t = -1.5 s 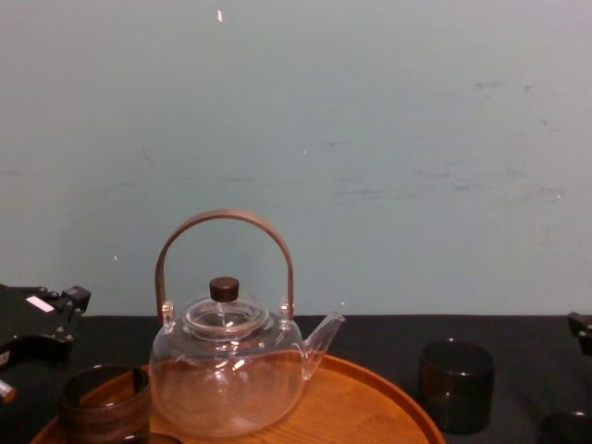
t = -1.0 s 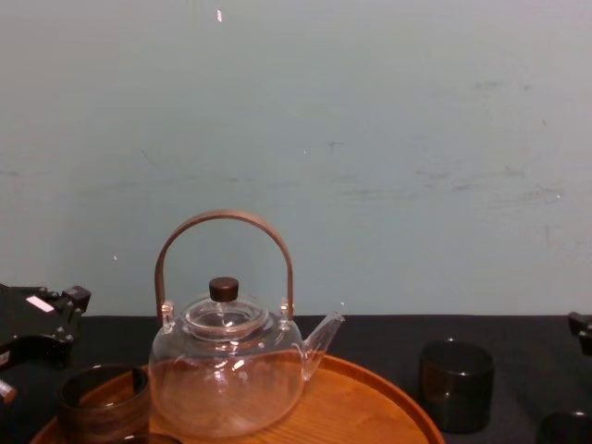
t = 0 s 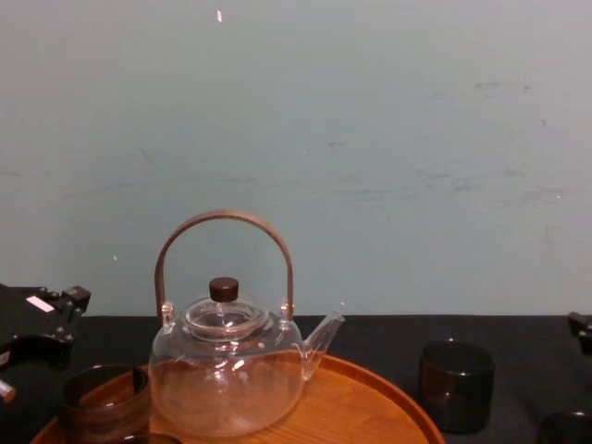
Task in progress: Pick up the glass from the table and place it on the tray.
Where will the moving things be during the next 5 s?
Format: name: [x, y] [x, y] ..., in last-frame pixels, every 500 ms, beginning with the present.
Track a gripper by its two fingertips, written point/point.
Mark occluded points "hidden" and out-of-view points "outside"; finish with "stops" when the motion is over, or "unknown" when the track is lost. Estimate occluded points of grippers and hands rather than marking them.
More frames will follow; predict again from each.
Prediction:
right gripper: [574, 322]/[590, 294] outside outside [586, 383]/[590, 348] [576, 417]/[590, 379] outside outside outside outside [527, 442]/[586, 433] [526, 442]/[586, 433]

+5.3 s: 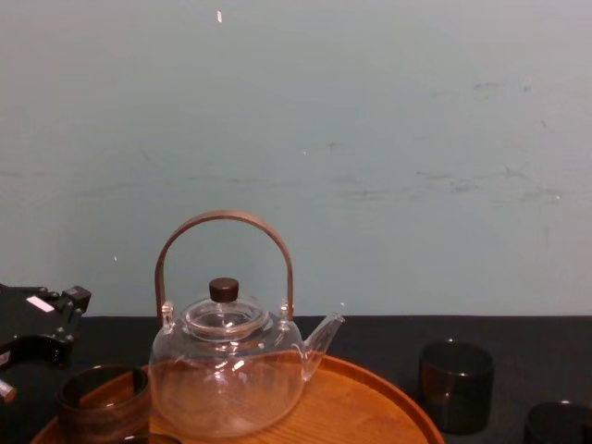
dark tinted glass: [560, 426] [533, 415] [459, 415] [376, 423] [325, 432] [304, 436] [297, 438] stops
right gripper: [525, 442]/[586, 433] [489, 439]/[551, 405] [411, 441]/[474, 398] [330, 442]/[392, 415] [283, 442]/[344, 438] [262, 442]/[323, 442] [254, 442]/[321, 442] [265, 442]/[333, 413] [333, 442]/[402, 393] [486, 433]/[555, 385] [537, 407]/[590, 369]

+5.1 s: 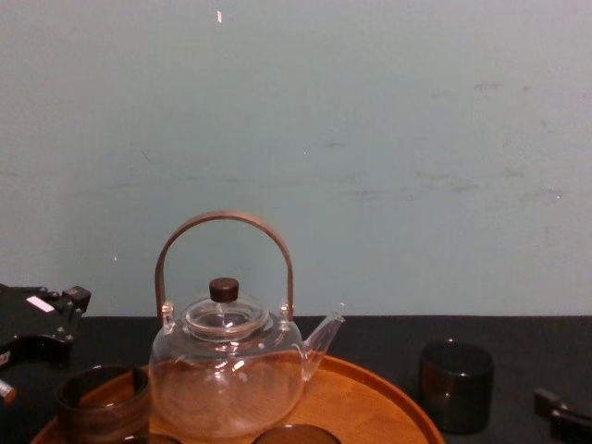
right gripper: [541, 401]/[590, 365] [482, 394]/[546, 363] [444, 397]/[503, 364] [421, 374]/[475, 340] [418, 371]/[470, 339] stops

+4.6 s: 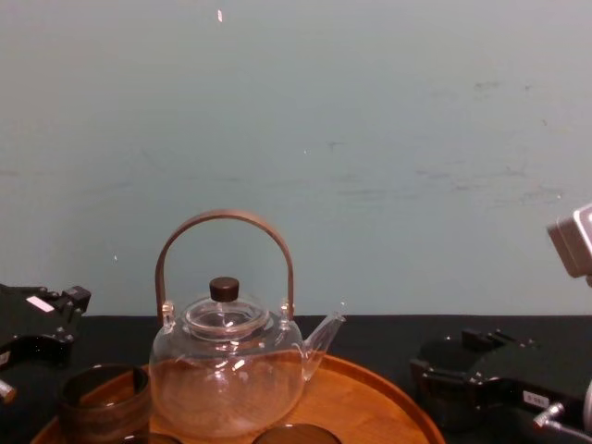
dark tinted glass: [452, 384] [452, 384] [452, 384] [452, 384] [452, 384] [452, 384] [454, 380] [463, 364] [433, 355] [403, 347] [368, 362]
right gripper: [417, 370]/[468, 339] [417, 370]/[468, 339] [417, 370]/[468, 339] [417, 370]/[468, 339] [417, 370]/[468, 339] [417, 370]/[468, 339] [419, 366]/[470, 335] [427, 349]/[478, 318] [397, 340]/[449, 307] [367, 332]/[419, 296] [334, 349]/[385, 311]

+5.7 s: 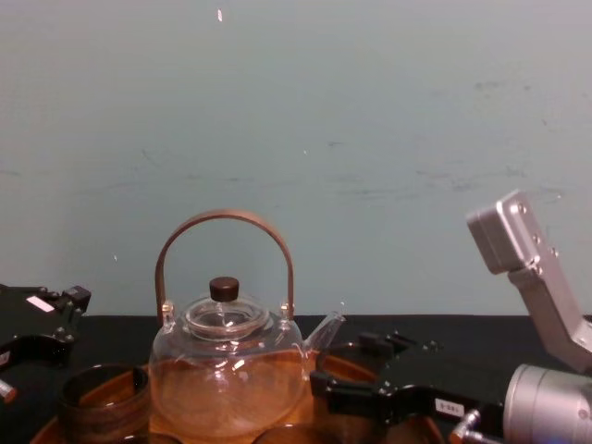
right gripper: [317, 383]/[365, 343] [317, 385]/[366, 346] [319, 377]/[371, 336] [338, 340]/[391, 300] [381, 310]/[435, 271] [452, 296]/[509, 261] [519, 306]/[576, 274] [552, 331]/[590, 299] [549, 330]/[590, 298] stops

